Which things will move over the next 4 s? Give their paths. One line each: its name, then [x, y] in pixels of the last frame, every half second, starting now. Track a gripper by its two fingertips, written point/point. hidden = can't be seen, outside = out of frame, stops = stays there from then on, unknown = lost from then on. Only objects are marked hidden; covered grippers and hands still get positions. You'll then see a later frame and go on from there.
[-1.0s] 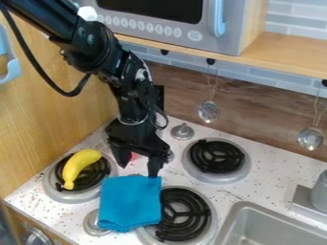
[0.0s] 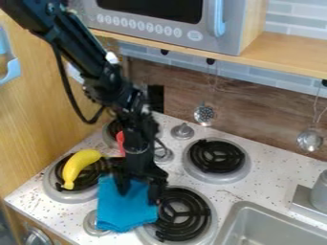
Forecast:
blue cloth: [127, 203] [119, 204] [118, 191] [123, 179] [133, 175] [129, 188] [114, 212] [120, 212] [121, 212]
small red cup: [127, 145] hidden hidden hidden [136, 144] [136, 144] [136, 144] hidden [136, 144]
black robot gripper: [123, 195]/[152, 205] [116, 198]/[144, 206] [119, 185]/[145, 192] [126, 174]/[152, 183] [139, 172]/[164, 180] [136, 185]/[161, 196] [121, 208]/[147, 222] [137, 198]/[162, 211] [154, 176]/[179, 184]

